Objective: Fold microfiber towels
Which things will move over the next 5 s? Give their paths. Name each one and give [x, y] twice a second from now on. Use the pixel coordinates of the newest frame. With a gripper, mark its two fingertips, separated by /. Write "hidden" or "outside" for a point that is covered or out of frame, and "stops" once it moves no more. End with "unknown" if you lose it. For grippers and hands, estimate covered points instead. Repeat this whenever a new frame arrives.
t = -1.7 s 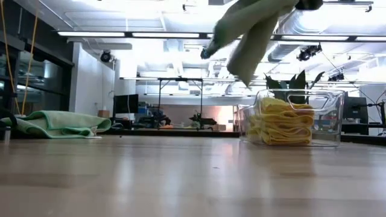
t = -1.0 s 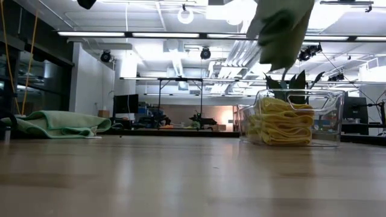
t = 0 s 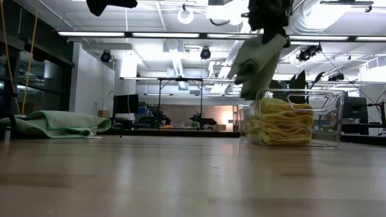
folded green towel: [258, 66] [262, 77] [267, 87] [270, 97] [268, 104] [267, 112] [268, 107] stops
robot's left gripper: outside [142, 9]/[142, 9] stops
robot's right gripper: [265, 47]/[265, 47] [268, 53]/[268, 53] [253, 52]/[253, 52] [287, 88]/[287, 88] [283, 107]/[283, 107] [284, 126]/[285, 126] [283, 102]/[292, 103] [275, 79]/[284, 82] [284, 109]/[286, 110] [282, 95]/[282, 95] [295, 112]/[295, 112]

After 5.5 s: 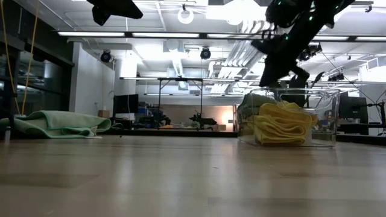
green microfiber towel with tag: [57, 125] [57, 125] [57, 125] [57, 125] [57, 125] [57, 125] [57, 125] [58, 125] [61, 126] [66, 126] [75, 126]
robot's left gripper: [143, 9]/[143, 9] [143, 10]/[143, 10] [144, 8]/[144, 8] outside [128, 14]/[130, 12] [75, 95]/[79, 95] [42, 115]/[45, 119] [36, 119]/[38, 123] [23, 127]/[22, 129] [105, 88]/[105, 88] [100, 59]/[100, 59]
robot's right gripper: [260, 86]/[260, 86] [249, 117]/[249, 117] [250, 81]/[250, 81] [228, 14]/[228, 14] [226, 13]/[226, 13] [227, 20]/[227, 20] [228, 24]/[228, 24] stops

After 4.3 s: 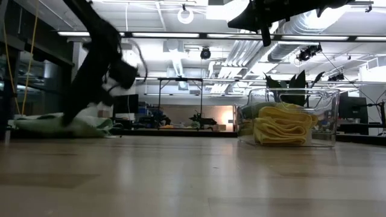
green microfiber towel with tag: [63, 126] [71, 126] [80, 125] [84, 127] [86, 131] [87, 134] [87, 134] [87, 134] [87, 134] [91, 126] [107, 96]
robot's left gripper: [60, 119]/[60, 119] [113, 52]/[113, 52] [87, 81]/[87, 81] [34, 129]/[34, 129] [24, 141]/[24, 141] [10, 142]/[10, 142] [17, 143]/[17, 143] [21, 142]/[21, 142] [29, 142]/[29, 142] [35, 121]/[34, 121] [89, 52]/[89, 52]
robot's right gripper: [228, 25]/[228, 25] [228, 26]/[228, 26] [228, 27]/[228, 27] [217, 34]/[217, 34] [206, 41]/[206, 41] [177, 88]/[178, 89] [180, 131]/[196, 137] [185, 142]/[202, 146] [191, 145]/[200, 148] [192, 121]/[192, 121] [191, 42]/[191, 42]

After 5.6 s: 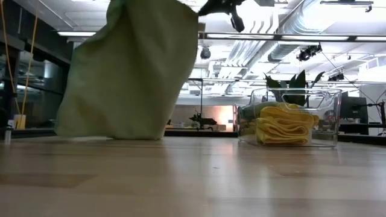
green microfiber towel with tag: [128, 74] [141, 82] [129, 93] [118, 94] [97, 107] [69, 123] [68, 128] stops
robot's left gripper: outside [120, 30]/[120, 30] [125, 27]/[125, 27] [130, 21]/[130, 21] [90, 51]/[90, 51] [15, 102]/[15, 102] [5, 115]/[5, 115] [2, 116]/[2, 116] stops
robot's right gripper: [198, 15]/[199, 15] [204, 27]/[204, 27] [210, 24]/[210, 24] [206, 27]/[206, 27] [205, 33]/[205, 33] [175, 51]/[175, 51] [138, 99]/[146, 112] [123, 122]/[133, 134] [124, 105]/[134, 114] [129, 127]/[141, 134] [134, 132]/[144, 139]

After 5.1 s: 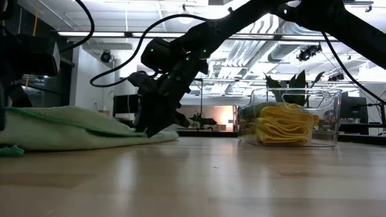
green microfiber towel with tag: [70, 130] [92, 107] [123, 94] [157, 86] [166, 82] [104, 99] [83, 116] [81, 121] [78, 126] [75, 130] [77, 136]
robot's left gripper: outside outside [102, 40]/[102, 40] [133, 35]/[133, 35] [132, 23]/[132, 23] [91, 41]/[91, 41] [71, 68]/[71, 68] [148, 48]/[148, 48] [99, 38]/[99, 38] outside outside
robot's right gripper: [138, 134]/[144, 138] [162, 88]/[162, 88] [191, 54]/[191, 54] [206, 48]/[206, 48] [211, 34]/[211, 34] [228, 49]/[228, 49] [218, 61]/[218, 61] [220, 61]/[220, 61] [223, 57]/[223, 57] [214, 52]/[214, 52] [179, 65]/[179, 65]

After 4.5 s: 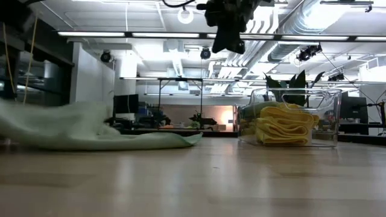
green microfiber towel with tag: [75, 130] [77, 136] [74, 137] [69, 133] [79, 137] [90, 141] [96, 143] stops
robot's left gripper: outside outside outside outside [30, 69]/[30, 69] [32, 92]/[32, 92] outside outside [102, 79]/[108, 74] [102, 125]/[110, 121] [104, 130]/[112, 126]
robot's right gripper: [214, 52]/[214, 52] [179, 65]/[179, 65] [157, 119]/[164, 124] [193, 142]/[199, 141] [211, 123]/[216, 122] [187, 103]/[193, 107] [181, 98]/[186, 103] [187, 101]/[192, 105] [211, 89]/[214, 93] [236, 81]/[241, 86] [244, 81]/[250, 86]

